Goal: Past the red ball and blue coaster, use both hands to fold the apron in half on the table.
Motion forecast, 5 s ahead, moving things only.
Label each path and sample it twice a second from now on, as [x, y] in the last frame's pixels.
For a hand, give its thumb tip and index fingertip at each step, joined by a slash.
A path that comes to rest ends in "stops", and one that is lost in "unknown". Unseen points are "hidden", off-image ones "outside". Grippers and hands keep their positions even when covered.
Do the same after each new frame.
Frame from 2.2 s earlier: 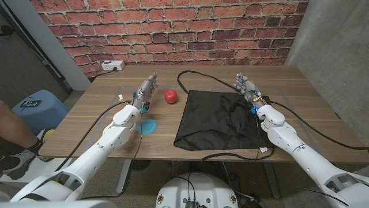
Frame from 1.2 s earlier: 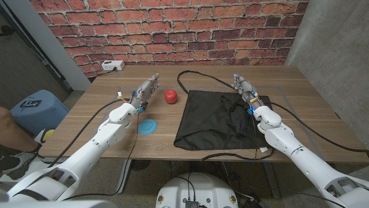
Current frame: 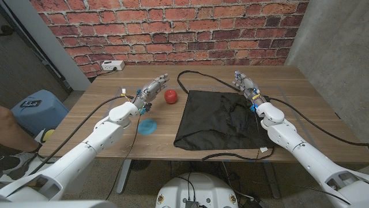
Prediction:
left robot hand: [166, 86]/[167, 75] [170, 84]/[170, 76] [175, 85]/[174, 78] [181, 87]/[181, 81] [186, 91]/[187, 85] [189, 97]/[191, 91] [191, 103]/[194, 97] [193, 109]/[197, 102] [195, 114]/[200, 106] [195, 120]/[200, 111] [195, 124]/[200, 115]
right robot hand: [233, 83]/[236, 72] [233, 82]/[236, 72] [234, 81]/[237, 71] [235, 80]/[238, 70] [236, 80]/[239, 70] [238, 79]/[241, 69] [241, 80]/[244, 70] [244, 81]/[246, 72] [247, 82]/[250, 72] [248, 83]/[251, 73] [251, 83]/[254, 73]

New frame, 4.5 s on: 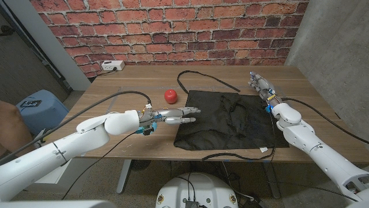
left robot hand: [195, 120]/[200, 111] [195, 124]/[200, 115] [195, 128]/[199, 120] [195, 131]/[199, 123] [195, 133]/[199, 125] [194, 134]/[198, 127] [192, 134]/[196, 129] [192, 136]/[195, 131] stops
right robot hand: [248, 83]/[251, 73] [251, 83]/[254, 73] [254, 84]/[256, 73] [256, 85]/[259, 75] [257, 86]/[260, 76] [258, 87]/[261, 77] [260, 87]/[262, 77] [262, 88]/[264, 79] [263, 88]/[263, 80] [263, 88]/[262, 82] [264, 87]/[262, 84]

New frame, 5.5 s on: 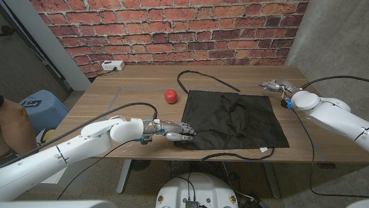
right robot hand: [264, 88]/[259, 85] [265, 90]/[259, 87] [268, 92]/[261, 91] [269, 95]/[262, 93] [269, 97]/[261, 95] [268, 98]/[260, 95] [268, 98]/[259, 96] [267, 97]/[259, 96] [263, 94]/[259, 94] [260, 93]/[259, 94] [258, 92]/[256, 94]

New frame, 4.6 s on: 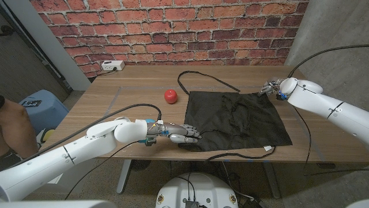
right robot hand: [260, 93]/[258, 94] [258, 92]/[256, 94] [256, 90]/[254, 92] [253, 89]/[252, 90] [250, 87]/[248, 89] [247, 86]/[245, 88] [244, 84]/[242, 85] [241, 81]/[239, 83] [239, 80]/[238, 82] [238, 80]/[236, 82] [234, 81]/[232, 82]

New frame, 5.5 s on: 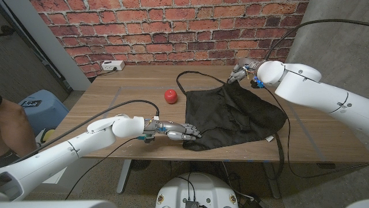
black apron: [231, 117] [229, 117] [227, 118] [224, 120] [223, 121] [222, 122] [222, 123] stops
right robot hand: [229, 81]/[228, 82] [227, 81]/[225, 81] [222, 84]/[221, 83] [218, 90]/[216, 87] [213, 95]/[212, 92] [208, 100]/[207, 97] [204, 106]/[203, 103] [201, 112]/[201, 108] [200, 114]/[199, 110] [196, 112]/[198, 110] [194, 110]/[197, 109]

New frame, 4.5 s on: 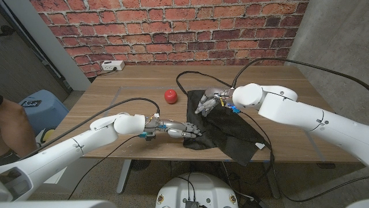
left robot hand: [196, 136]/[201, 135] [195, 135]/[201, 133] [195, 133]/[201, 132] [194, 131]/[199, 130] [188, 129]/[194, 128] [187, 125]/[193, 123] [191, 123]/[197, 119] [196, 123]/[202, 119] [198, 124]/[204, 121] stops
right robot hand: [196, 112]/[198, 110] [194, 110]/[197, 109] [193, 109]/[197, 107] [194, 107]/[201, 109] [196, 105]/[203, 107] [198, 104]/[205, 107] [201, 101]/[207, 105] [204, 96]/[209, 100] [209, 89]/[212, 93] [212, 84]/[214, 87] [215, 79]/[216, 83]

